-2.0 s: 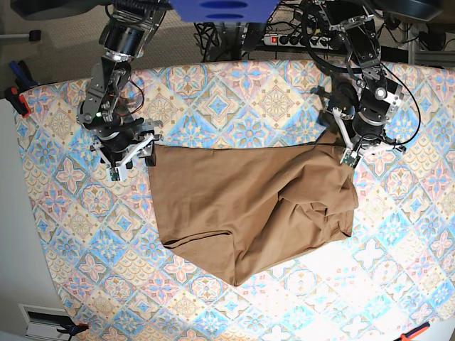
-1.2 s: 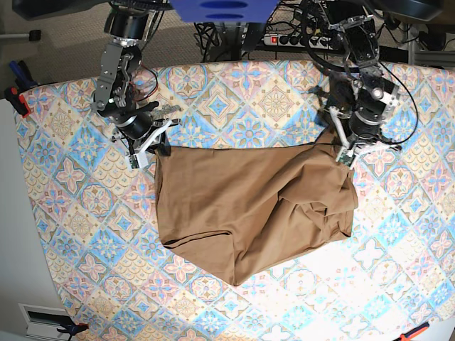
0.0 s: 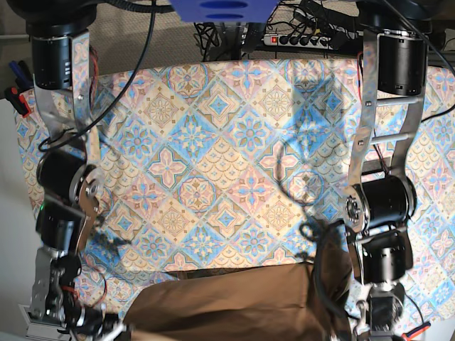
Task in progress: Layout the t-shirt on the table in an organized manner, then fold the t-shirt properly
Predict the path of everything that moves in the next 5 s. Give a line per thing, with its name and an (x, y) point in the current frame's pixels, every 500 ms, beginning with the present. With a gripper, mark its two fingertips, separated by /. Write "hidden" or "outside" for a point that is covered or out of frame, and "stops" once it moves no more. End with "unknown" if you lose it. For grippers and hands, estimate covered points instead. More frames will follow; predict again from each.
brown t-shirt: (238, 311) (236, 314) (249, 304) (242, 299) (236, 294) (228, 278) (220, 256) (246, 207) (235, 179) (224, 173) (223, 173)
robot's left gripper: outside outside outside outside outside outside (353, 258)/(352, 257) (338, 157)/(337, 157) (334, 118)/(333, 117) (306, 97)/(306, 96) (296, 94)/(296, 93)
robot's right gripper: (127, 322)/(126, 322) outside (105, 328)/(104, 328) (113, 293)/(112, 293) (110, 305)/(109, 305) outside (100, 258)/(99, 258) (138, 148)/(137, 148) (102, 121)/(101, 121) (88, 119)/(88, 119) (88, 130)/(87, 130)

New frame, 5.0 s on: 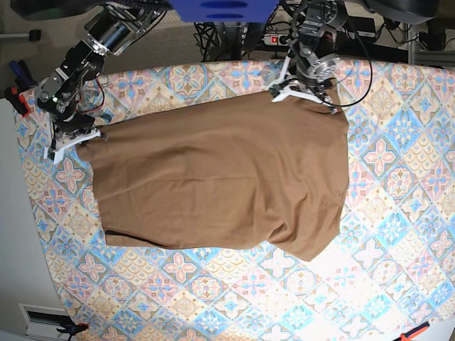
brown t-shirt: (223, 173) (219, 174) (219, 174) (219, 173) (219, 173) (219, 173) (219, 173) (219, 173) (219, 173) (227, 167) (234, 160)
robot's left gripper: (296, 94)/(296, 93) (261, 113)/(260, 112) (280, 89)/(280, 88) (277, 111)/(264, 99) (253, 129)/(230, 110) (316, 144)/(290, 137) (378, 105)/(355, 99) (345, 102)/(323, 97) (310, 101)/(289, 92) (316, 88)/(315, 87) (338, 80)/(337, 80)
robot's right gripper: (88, 130)/(87, 130) (100, 125)/(99, 124) (100, 124)/(99, 124) (100, 124)/(99, 124) (101, 124)/(100, 124) (107, 133)/(106, 133) (107, 134)/(106, 133) (107, 134)/(106, 134) (107, 134)/(106, 133) (107, 134)/(106, 133) (104, 125)/(103, 125)

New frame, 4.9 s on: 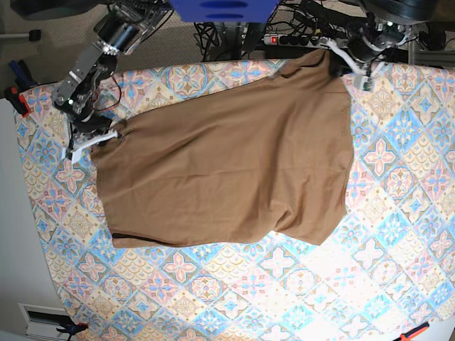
brown t-shirt: (234, 161) (236, 156) (237, 156) (237, 164) (237, 173) (235, 176) (231, 175) (228, 175) (229, 178) stops
robot's left gripper: (333, 80)/(332, 79) (365, 92)/(364, 92) (372, 92)/(371, 92) (381, 106)/(380, 106) (392, 125)/(391, 125) (402, 152)/(401, 152) (386, 164)/(385, 163) (386, 163)/(385, 163) (379, 160)/(378, 160) (370, 163)/(369, 162) (370, 162)/(369, 162)
robot's right gripper: (106, 132)/(105, 131) (96, 131)/(96, 130) (101, 100)/(101, 99) (101, 105)/(100, 104) (109, 124)/(109, 123) (105, 145)/(105, 145) (102, 134)/(102, 133) (97, 97)/(97, 97) (102, 116)/(102, 116) (113, 117)/(112, 116) (106, 138)/(105, 137)

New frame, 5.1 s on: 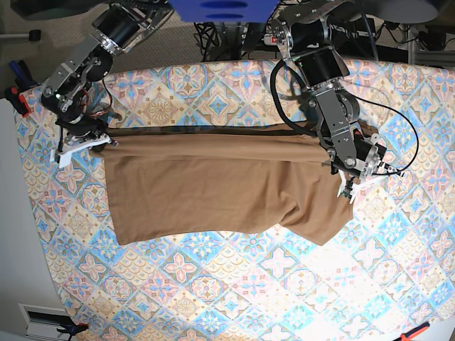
robot's left gripper: (370, 161)/(369, 161) (373, 156)/(372, 156) (358, 146)/(357, 145) (372, 157)/(354, 150) (380, 171)/(360, 168) (380, 171)/(359, 169) (380, 169)/(359, 167) (380, 169)/(360, 167) (380, 169)/(359, 167) (385, 170)/(364, 167) (385, 170)/(364, 167)
robot's right gripper: (106, 138)/(106, 137) (130, 142)/(129, 142) (129, 140)/(128, 140) (125, 147)/(116, 141) (106, 167)/(96, 162) (111, 221)/(99, 219) (108, 208)/(99, 206) (116, 235)/(108, 233) (143, 218)/(134, 217) (148, 220)/(139, 219) (149, 200)/(149, 200)

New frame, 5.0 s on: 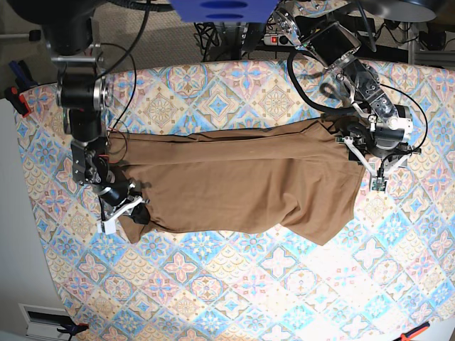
robot's left gripper: (385, 170)/(364, 167) (377, 204)/(356, 199) (359, 242)/(341, 236) (345, 231)/(329, 226) (332, 224)/(331, 224) (336, 249)/(335, 249) (334, 207)/(332, 207) (342, 209)/(321, 199) (356, 256)/(336, 251) (347, 230)/(330, 231) (340, 223)/(326, 226)
robot's right gripper: (149, 200)/(149, 200) (164, 187)/(163, 187) stops

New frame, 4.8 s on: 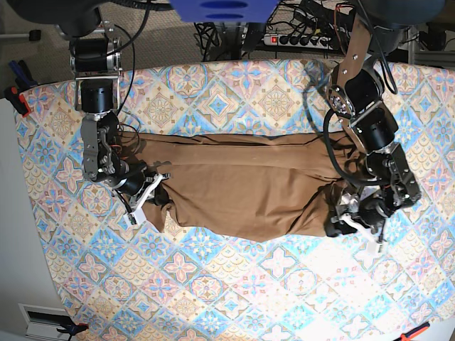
robot's left gripper: (351, 233)/(335, 235) (336, 231)/(322, 236) (323, 245)/(322, 245) (335, 271)/(334, 271) (312, 262)/(312, 262) (313, 257)/(313, 257) (313, 252)/(312, 251) (318, 252)/(317, 252) stops
robot's right gripper: (164, 184)/(164, 184) (164, 183)/(164, 183) (166, 179)/(166, 179) (147, 180)/(147, 180) (143, 188)/(137, 188) (124, 215)/(110, 212) (128, 234)/(117, 229) (131, 217)/(120, 212) (149, 215)/(137, 212) (135, 219)/(124, 213) (133, 217)/(120, 213)

